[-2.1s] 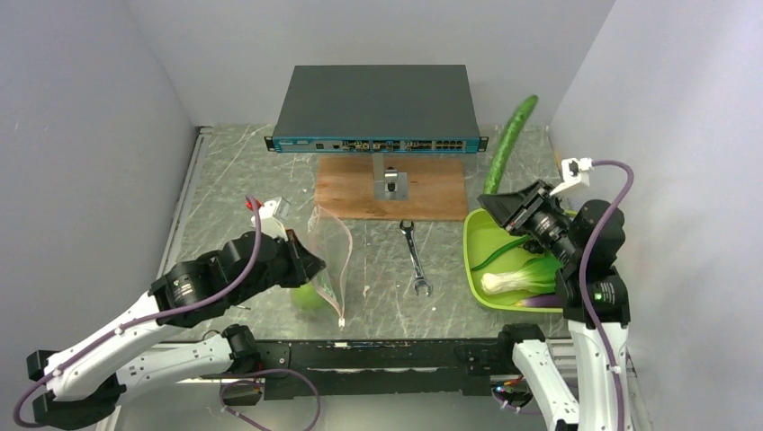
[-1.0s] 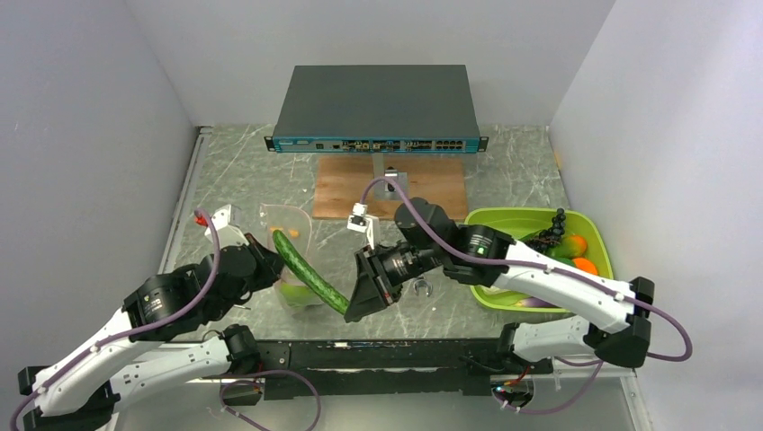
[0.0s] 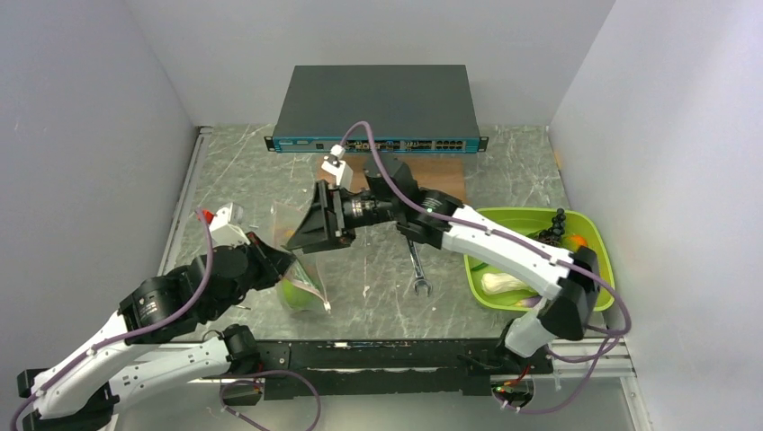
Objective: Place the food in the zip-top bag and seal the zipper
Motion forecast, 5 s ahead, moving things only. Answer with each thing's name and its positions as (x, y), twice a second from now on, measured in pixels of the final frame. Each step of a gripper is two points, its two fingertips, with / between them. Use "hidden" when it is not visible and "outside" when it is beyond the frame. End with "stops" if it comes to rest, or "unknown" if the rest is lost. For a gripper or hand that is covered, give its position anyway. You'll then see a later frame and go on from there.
clear zip-top bag: (298, 262) (298, 262) (299, 262) (305, 263) (309, 265) (312, 268) (311, 270) (311, 270) stops
dark grape bunch: (547, 233) (547, 233) (547, 233) hidden (547, 233) (545, 234) (546, 226) (551, 183) (409, 205) (327, 250) (316, 265)
robot's left gripper: (293, 256)/(293, 256) (292, 257)/(292, 257) (295, 257)/(295, 257) (302, 259)/(302, 259) (308, 259)/(308, 259) (312, 260)/(312, 260) (314, 262)/(314, 262) (313, 263)/(313, 263) (312, 263)/(312, 263) (307, 265)/(307, 265) (306, 265)/(306, 265)
robot's right gripper: (288, 246)/(302, 250) (381, 262)/(402, 246) (469, 237)/(501, 250) (504, 227)/(526, 252) (533, 214)/(553, 243) (524, 224)/(540, 249) (533, 232)/(534, 233) (557, 188)/(558, 189) (400, 179)/(401, 179) (311, 289)/(312, 288) (319, 273)/(320, 272)

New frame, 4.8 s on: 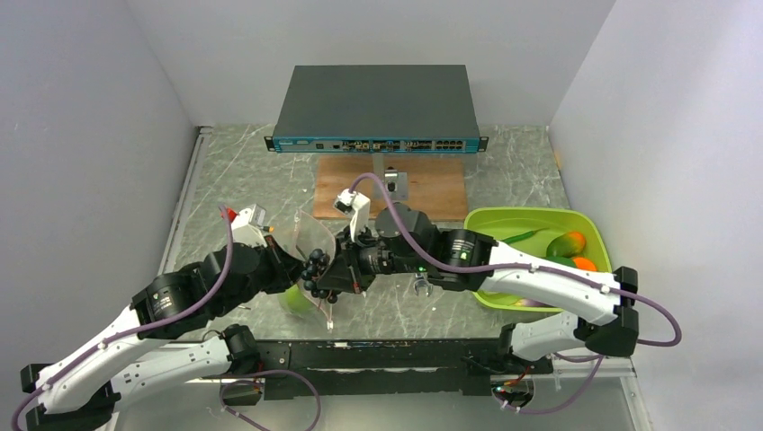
orange-green mango: (568, 245) (568, 245) (568, 245) (568, 245) (568, 245) (568, 245) (564, 244) (559, 242) hidden (526, 136) (401, 180)
robot's right gripper: (320, 281)/(321, 280) (292, 243)/(311, 233) (302, 237)/(330, 219) (433, 190)/(462, 191) (527, 215)/(543, 233) (510, 236)/(524, 256) (555, 220)/(569, 248) (548, 234)/(563, 258) (553, 221)/(563, 237) (544, 162)/(557, 178) (384, 187)/(396, 174)

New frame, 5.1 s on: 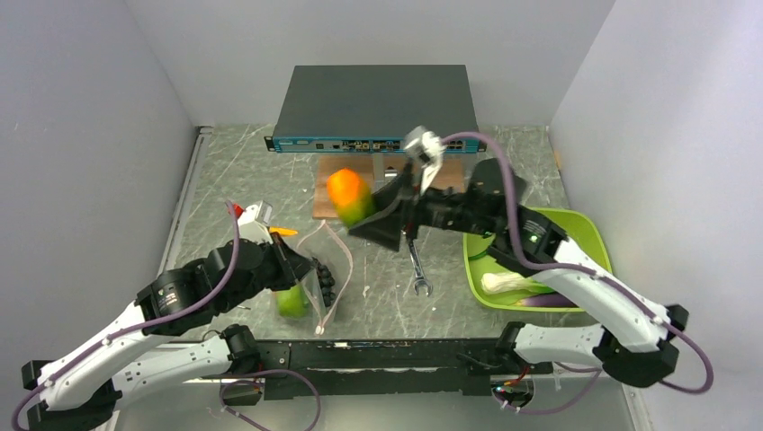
orange-green mango: (351, 198) (333, 228) (320, 249) (324, 259) (328, 268) (329, 271) stops
long green chili pepper: (505, 243) (505, 243) (505, 243) (505, 243) (505, 243) (505, 243) (505, 243) (505, 243) (505, 242) (504, 235) (511, 205)
red peach-like fruit: (280, 285) (286, 287) (289, 289) (288, 293) (287, 296) stops
robot's right gripper: (350, 225)/(357, 205) (323, 267)/(333, 246) (328, 269)/(341, 249) (316, 260)/(340, 238) (327, 240)/(356, 217) (457, 194)/(493, 197) (525, 212)/(545, 227) (503, 225)/(526, 244) (504, 226)/(519, 247) (503, 225)/(512, 240) (519, 232)/(519, 233)

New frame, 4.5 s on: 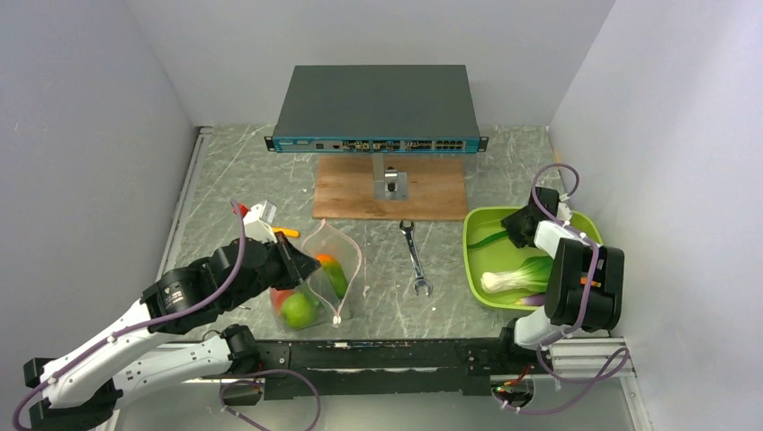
clear zip-top bag: (317, 277) (317, 278) (317, 278) (317, 279) (316, 279) (310, 281) (303, 283) (302, 285) (303, 284) (308, 278) (311, 275)
orange-green mango: (331, 275) (331, 276) (330, 276) (330, 276) (330, 276) (323, 277) (316, 277) (322, 281) (324, 281) (326, 275) (328, 272)
long green chili pepper: (504, 235) (511, 203) (518, 171) (451, 215) (366, 284) (349, 278) (333, 273) (333, 287) (336, 288) (352, 266) (328, 239)
robot's right gripper: (504, 227)/(510, 237) (525, 226)/(526, 227) (538, 164)/(539, 165) (429, 171)/(429, 171) (353, 281)/(353, 280) (345, 295)/(345, 295) (322, 259)/(324, 260) (318, 265)/(322, 266) (323, 268)/(323, 268) (342, 244)/(342, 243) (312, 195)/(313, 194)

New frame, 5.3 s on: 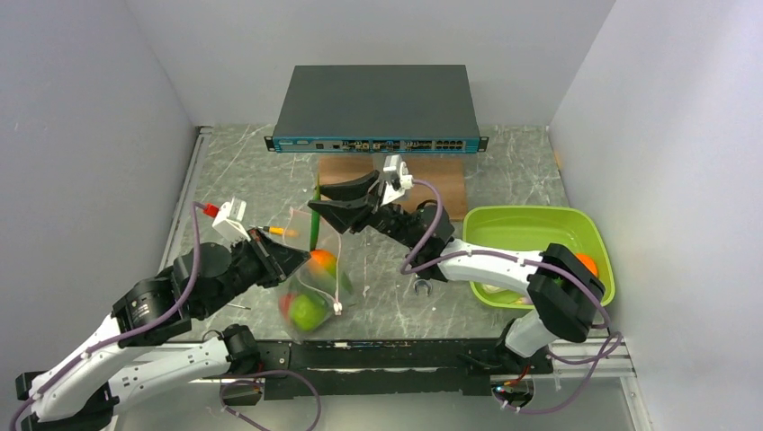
robot's right gripper: (308, 202)/(314, 189) (318, 216)/(329, 192) (323, 247)/(341, 223) (384, 226)/(409, 216) (482, 225)/(504, 237) (539, 229)/(556, 257) (580, 239)/(586, 273) (582, 235)/(588, 268) (584, 243)/(589, 277) (576, 254)/(581, 286) (574, 255)/(579, 282)

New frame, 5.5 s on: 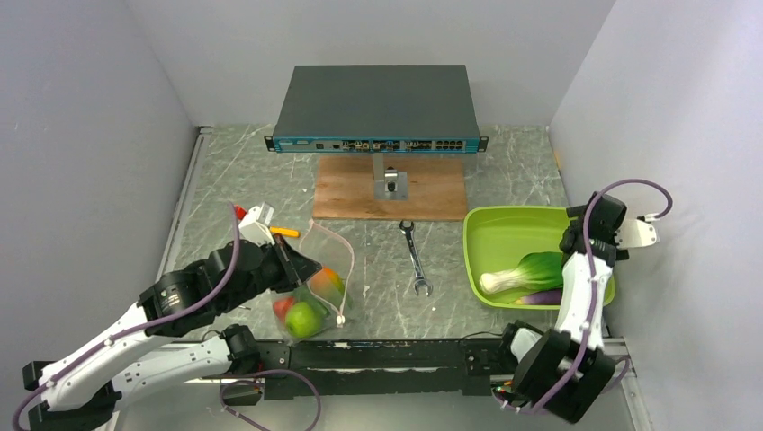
clear zip-top bag: (315, 282) (315, 282) (315, 282) (312, 284) (310, 286) (308, 285) (304, 282) (300, 279) (299, 276) (305, 266) (314, 252)
green cucumber: (309, 299) (309, 299) (309, 299) (307, 298) (306, 298) (305, 298) (303, 296) (299, 294) (300, 292) (316, 286) (340, 277)
orange-green mango: (328, 285) (329, 285) (329, 285) (328, 283) (326, 283) (323, 281) (318, 277) (313, 272) stops
round orange: hidden (526, 138) (384, 200) (339, 253) (332, 254) (327, 256) (319, 256) (309, 252) (308, 248) (303, 250) (297, 256)
round green fruit: (303, 319) (303, 319) (303, 319) (302, 319) (301, 319) (300, 318) (299, 317) (298, 316) (299, 314) (327, 300) (368, 279)
red peach-like fruit: (286, 310) (286, 310) (286, 310) (285, 310) (283, 311) (282, 311) (281, 311) (280, 311) (281, 310) (312, 300) (359, 285)
robot's left gripper: (319, 265)/(319, 265) (322, 264)/(322, 264) (321, 264)/(321, 264) (320, 265)/(320, 265) (318, 264)/(318, 264) (314, 263)/(314, 263) (299, 257)/(299, 257) (296, 255)/(296, 255) (296, 253)/(296, 253) (288, 252)/(292, 250) (267, 244)/(288, 247)
robot's right gripper: (581, 216)/(588, 247) (510, 136)/(529, 152) (384, 217)/(391, 195) (334, 270)/(353, 244) (322, 262)/(343, 235) (313, 260)/(338, 229) (338, 293)/(363, 259) (339, 321)/(362, 287) (319, 301)/(342, 275) (332, 256)/(334, 254) (324, 235)/(325, 233)

